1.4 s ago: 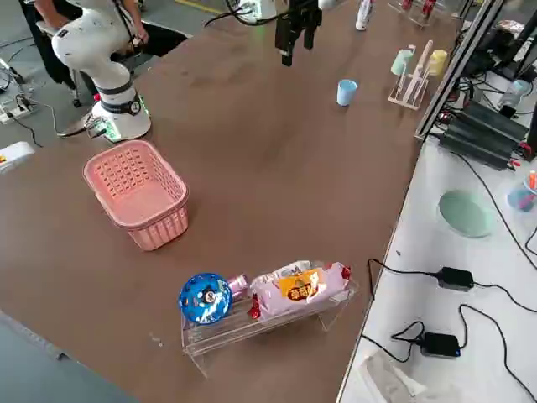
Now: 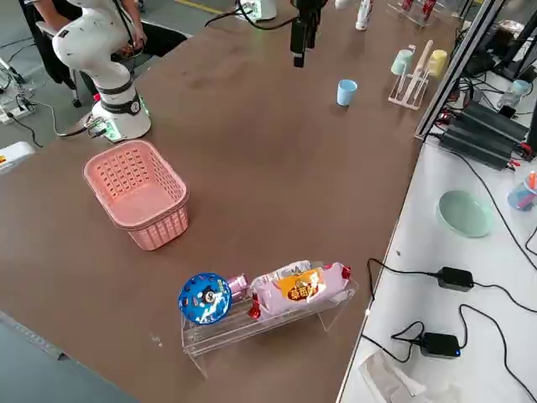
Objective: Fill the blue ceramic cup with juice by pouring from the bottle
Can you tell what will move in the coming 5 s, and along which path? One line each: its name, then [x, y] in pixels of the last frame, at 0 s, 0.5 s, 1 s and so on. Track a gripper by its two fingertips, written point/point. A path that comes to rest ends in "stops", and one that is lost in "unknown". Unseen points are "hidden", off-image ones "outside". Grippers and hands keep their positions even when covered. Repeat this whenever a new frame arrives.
left gripper: [299, 66]/[310, 47] [317, 84]/[325, 63] [335, 102]/[340, 79] [350, 116]/[352, 92] [350, 115]/[352, 91] [349, 114]/[352, 90] [350, 113]/[352, 89] [352, 112]/[353, 88] [352, 110]/[353, 87] stops

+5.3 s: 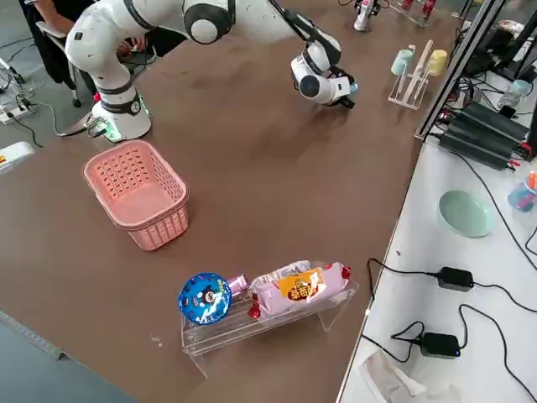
white and pink juice bottle: [364, 13] [370, 15] [375, 18] [381, 20] [382, 29] [379, 35] [376, 41] [372, 47] [369, 51] [365, 55] [362, 60]
right gripper: [357, 11]/[372, 14] [362, 14]/[377, 18] [367, 17]/[383, 22] [373, 19]/[388, 25] [373, 28]/[390, 34] [371, 35]/[388, 40] [367, 42]/[384, 46] [363, 49]/[380, 51] [361, 53]/[378, 55] [357, 57]/[374, 59] [354, 60]/[371, 62]

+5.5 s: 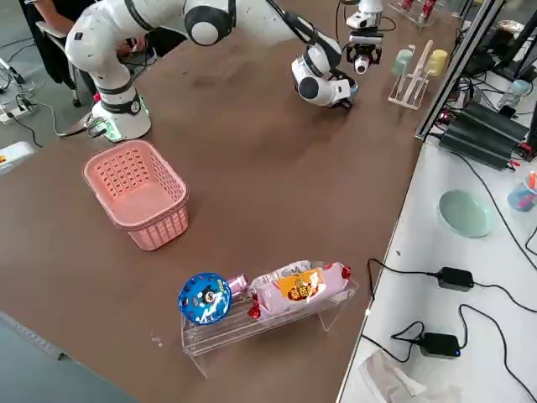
white and pink juice bottle: [362, 63] [360, 65] [360, 65] [362, 65] [364, 65] [365, 64] [365, 64] [364, 64] [365, 61] [373, 44] [380, 27]
right gripper: [353, 62]/[371, 64] [351, 63]/[369, 65] [352, 63]/[369, 65] [353, 62]/[371, 65] [355, 61]/[372, 65] [356, 61]/[374, 64] [356, 61]/[374, 64] [355, 63]/[373, 65] [356, 61]/[374, 62] [364, 44]/[381, 47] [372, 28]/[389, 31]

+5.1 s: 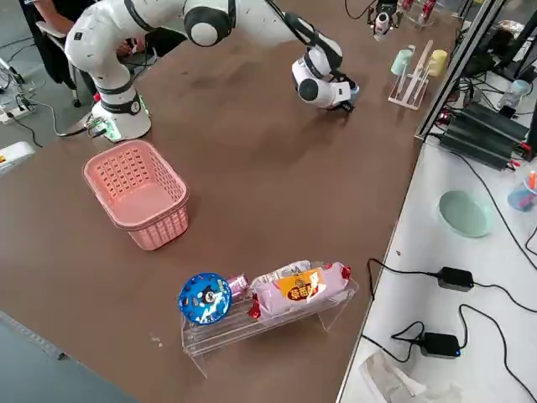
white and pink juice bottle: [382, 23] [383, 15] [384, 7] [383, 3] [381, 4] [379, 5] [376, 7] [373, 9] hidden hidden [370, 15]
left gripper: [352, 107]/[353, 92] [352, 109]/[354, 91] [352, 111]/[354, 90] [352, 113]/[354, 89] [352, 114]/[354, 90] [352, 115]/[353, 91] [357, 118]/[359, 94] [363, 122]/[366, 98] [356, 129]/[361, 104] [338, 130]/[347, 105] [302, 123]/[319, 99]
right gripper: [373, 25]/[390, 28] [375, 15]/[391, 19] [376, 6]/[391, 10] [376, 0]/[391, 5] [374, 2]/[389, 6] [372, 3]/[387, 7] [369, 5]/[384, 9] [366, 7]/[381, 11] [364, 9]/[380, 13] stops

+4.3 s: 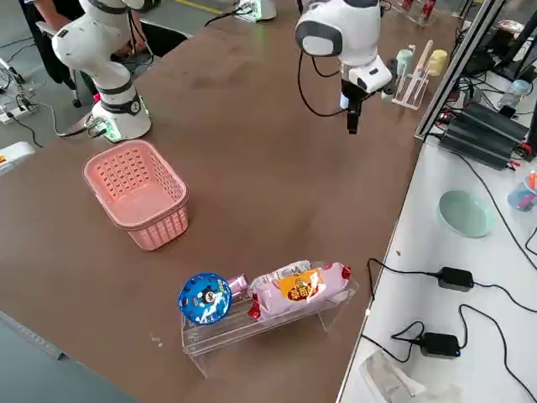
left gripper: [352, 133]/[357, 107] [317, 126]/[330, 101] [294, 119]/[312, 94] [291, 111]/[307, 87] [289, 103]/[302, 80] [286, 101]/[301, 78] [284, 98]/[300, 76] [285, 98]/[300, 76] [286, 97]/[301, 76] stops

